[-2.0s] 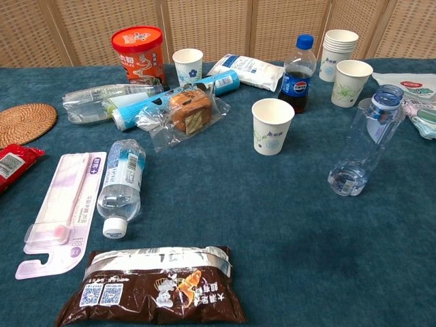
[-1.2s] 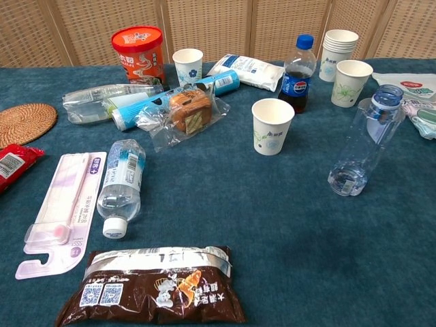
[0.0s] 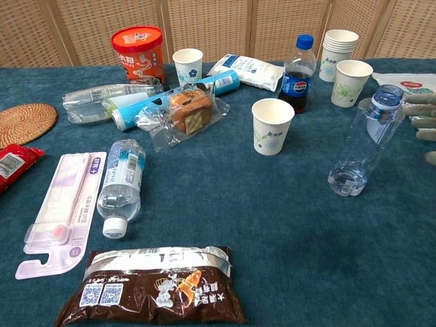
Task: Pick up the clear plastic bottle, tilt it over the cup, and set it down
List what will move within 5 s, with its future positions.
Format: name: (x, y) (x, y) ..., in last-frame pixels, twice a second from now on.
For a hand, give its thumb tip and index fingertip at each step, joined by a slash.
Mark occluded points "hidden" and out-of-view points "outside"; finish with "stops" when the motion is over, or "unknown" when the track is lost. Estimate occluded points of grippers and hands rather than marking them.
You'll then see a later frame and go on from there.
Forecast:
clear uncapped plastic bottle: (367, 140) (367, 140) (367, 140) (368, 143) (369, 148) (375, 149) (381, 136) (370, 116) (352, 100) (334, 96) (331, 97)
five-fingered robot hand: (425, 157)/(405, 99) (390, 153)/(377, 99) (364, 158)/(351, 107) (350, 158)/(341, 118) (342, 152)/(338, 134) (345, 146)/(349, 134) (349, 137)/(354, 124) (337, 123)/(342, 108) (320, 113)/(325, 94) (305, 112)/(309, 90) (305, 117)/(308, 92)

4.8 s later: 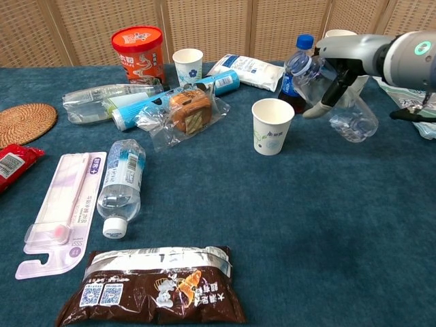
clear uncapped plastic bottle: (330, 97) (333, 98) (339, 93) (336, 92) (334, 91) (333, 88) (330, 84) (327, 84) (327, 84) (336, 85) (346, 78)
five-fingered robot hand: (303, 115)/(307, 91) (307, 119)/(309, 93) (317, 117)/(314, 91) (314, 118)/(309, 91) (317, 117)/(308, 91) (321, 114)/(310, 89) (322, 110)/(308, 86) (322, 109)/(306, 85) (322, 110)/(306, 86) (322, 112)/(312, 85) (316, 98)/(317, 71)

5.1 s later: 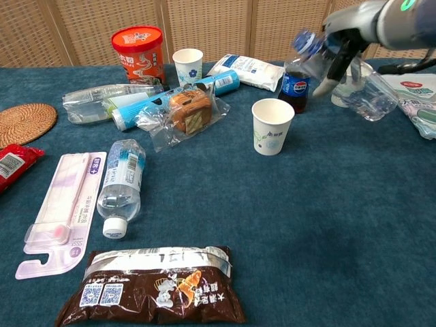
clear uncapped plastic bottle: (347, 76) (379, 45) (386, 60) (360, 80) (353, 89) (352, 97) (354, 102) (355, 105) stops
five-fingered robot hand: (314, 95)/(318, 67) (341, 46)/(354, 27) (354, 54)/(366, 38) (328, 78)/(339, 65) (324, 85)/(335, 73) (324, 95)/(333, 82) (329, 98)/(330, 77) (339, 82)/(340, 56) (350, 57)/(352, 33) (402, 3)/(409, 0) outside

